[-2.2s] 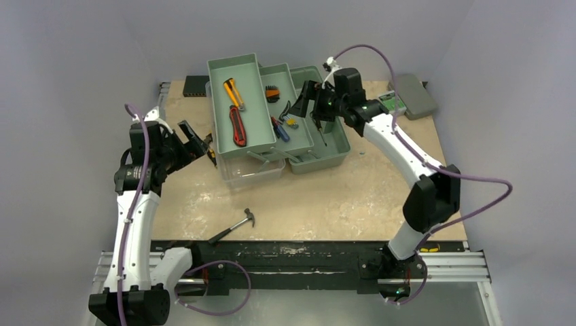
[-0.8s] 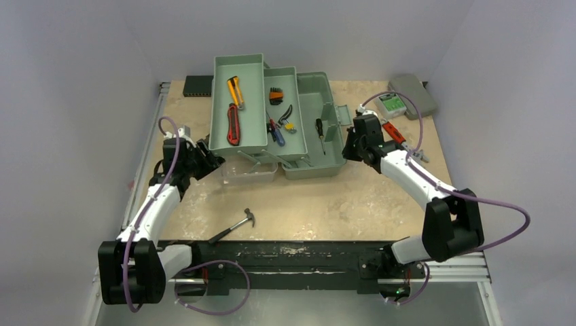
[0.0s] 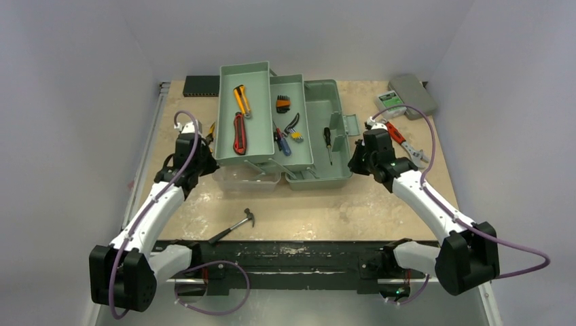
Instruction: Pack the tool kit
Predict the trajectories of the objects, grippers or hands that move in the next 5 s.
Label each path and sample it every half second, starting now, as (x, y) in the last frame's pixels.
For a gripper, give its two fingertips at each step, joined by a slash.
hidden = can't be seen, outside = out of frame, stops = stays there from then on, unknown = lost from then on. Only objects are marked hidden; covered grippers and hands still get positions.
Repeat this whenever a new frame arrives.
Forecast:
green toolbox with clear lid: (281, 126) (283, 124) (284, 123) (288, 122) (296, 124) (307, 129) (316, 132) (315, 132) (315, 132) (313, 133) (305, 138)
robot's left gripper: (214, 161)/(214, 161) (215, 152)/(215, 152) (224, 140)/(224, 140) (240, 128)/(240, 128) (278, 123)/(278, 123) (308, 135)/(308, 135) (337, 162)/(349, 170) (294, 134)/(319, 143) (279, 139)/(303, 141) (284, 143)/(305, 143) (270, 157)/(290, 157)
robot's right gripper: (351, 164)/(351, 164) (350, 165)/(350, 165) (349, 167)/(349, 167) (349, 167)/(349, 167) (342, 172)/(342, 172) (346, 170)/(360, 174) (368, 163)/(392, 174) (348, 147)/(372, 156) (339, 129)/(360, 139) (327, 133)/(345, 142) (312, 142)/(330, 148)

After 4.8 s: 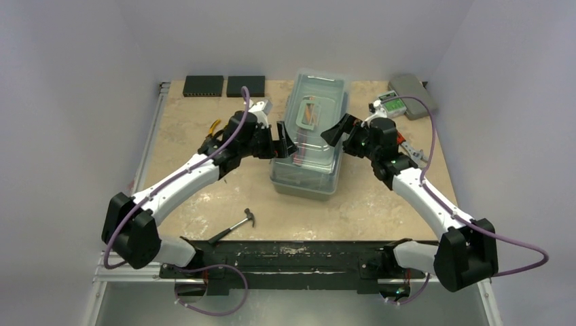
green toolbox with clear lid: (311, 134) (299, 143) (289, 150) stops
robot's left gripper: (278, 151)/(298, 150) (261, 163)/(282, 163) (252, 154)/(276, 155) (247, 148)/(272, 146) (261, 137)/(282, 133) (265, 126)/(285, 122) (253, 120)/(275, 117) (258, 123)/(282, 125) (272, 136)/(295, 143) (279, 132)/(301, 142) (292, 123)/(315, 135)
robot's right gripper: (320, 136)/(339, 144) (305, 150)/(322, 155) (303, 161)/(323, 163) (313, 161)/(335, 162) (314, 194)/(331, 189) (300, 189)/(313, 187) (329, 153)/(351, 154) (365, 142)/(386, 155) (364, 156)/(376, 169) (351, 163)/(351, 163) (325, 159)/(325, 159)

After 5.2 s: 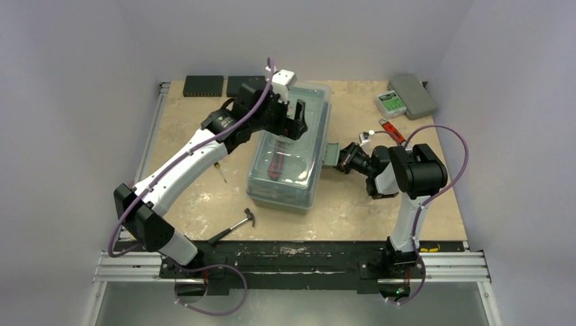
robot's left gripper: (282, 118)/(305, 127) (246, 114)/(270, 113) (243, 130)/(263, 124) (256, 132)/(272, 125) (257, 132)/(272, 126) (258, 132)/(273, 126) (262, 131)/(276, 125) (264, 128)/(279, 123) (265, 126)/(280, 122) stops

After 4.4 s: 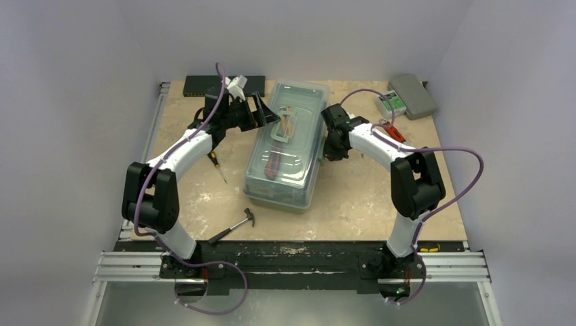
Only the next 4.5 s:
green toolbox with clear lid: (287, 145) (286, 143) (286, 141) (294, 137) stops
robot's left gripper: (265, 125)/(280, 121) (266, 123)/(280, 119) (266, 121)/(280, 116) (279, 110)/(295, 104) (266, 124)/(287, 119) (227, 131)/(251, 127) (198, 156)/(225, 154) (182, 161)/(208, 156) (189, 156)/(214, 155) (187, 151)/(212, 149)
robot's right gripper: (329, 159)/(329, 159) (321, 163)/(321, 163) (317, 159)/(317, 159) (329, 143)/(329, 143) (340, 117)/(340, 117) (354, 114)/(377, 121) (363, 141)/(388, 144) (373, 152)/(397, 158) (368, 150)/(392, 153) (367, 148)/(392, 151)

